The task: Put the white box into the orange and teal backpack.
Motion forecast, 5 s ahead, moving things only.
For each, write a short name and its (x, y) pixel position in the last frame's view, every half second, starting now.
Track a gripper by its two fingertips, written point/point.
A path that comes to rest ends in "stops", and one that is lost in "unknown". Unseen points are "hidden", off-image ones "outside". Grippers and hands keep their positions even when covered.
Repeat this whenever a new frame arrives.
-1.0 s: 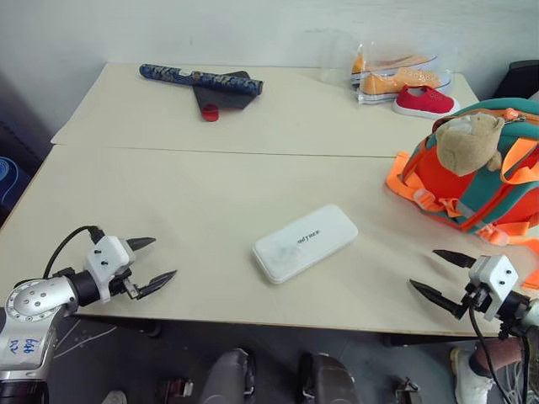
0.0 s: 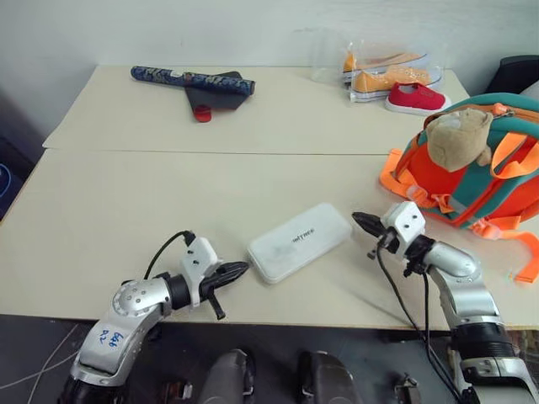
white box: (302, 242) (302, 247) (302, 253) (303, 258) (295, 259) (287, 249) (277, 228) (280, 214) (245, 198) (217, 182) (275, 160)
orange and teal backpack: (478, 168) (478, 168) (478, 168) (478, 168) (478, 168) (478, 168) (477, 166) (464, 159) (434, 168) (388, 197) (395, 197)
tan plush keychain: (467, 143) (467, 143) (467, 143) (467, 143) (467, 143) (464, 142) (457, 139) (433, 130) (364, 128) (321, 187) (345, 191)
left gripper: (249, 267)/(248, 264) (249, 261)/(247, 259) (245, 257)/(243, 256) (244, 244)/(241, 247) (272, 246)/(267, 253) (274, 244)/(270, 248) (259, 234)/(256, 232) (261, 224)/(257, 218) (232, 210)/(228, 205) (206, 194)/(203, 189) (256, 176)/(253, 166)
right gripper: (351, 215)/(353, 213) (352, 231)/(353, 229) (358, 248)/(360, 246) (365, 260)/(366, 258) (350, 259)/(351, 256) (376, 272)/(389, 263) (438, 274)/(476, 256) (424, 189)/(458, 178) (358, 191)/(367, 189) (356, 251)/(365, 246) (382, 245)/(391, 242)

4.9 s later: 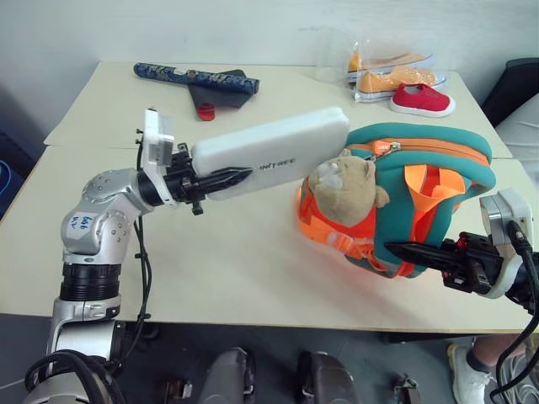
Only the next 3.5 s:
white box: (271, 153) (288, 187) hidden hidden hidden hidden hidden hidden
orange and teal backpack: (394, 196) (399, 200) (396, 189) (397, 192) (397, 189) (398, 185) (398, 192) (400, 188)
tan plush keychain: (345, 189) (342, 202) (349, 169) (341, 171) (350, 159) (302, 139) (291, 176) (287, 194)
left gripper: (253, 170)/(248, 162) (271, 199)/(270, 180) (371, 178)/(371, 161) (295, 195)/(295, 157) (327, 178)/(325, 144) (295, 146)/(290, 132) (286, 184)/(282, 175) (251, 224)/(243, 194)
right gripper: (384, 245)/(392, 242) (375, 244)/(383, 242) (360, 234)/(369, 232) (359, 235)/(368, 234) (358, 232)/(367, 230) (372, 231)/(381, 230) (381, 237)/(390, 236) (398, 256)/(421, 233)

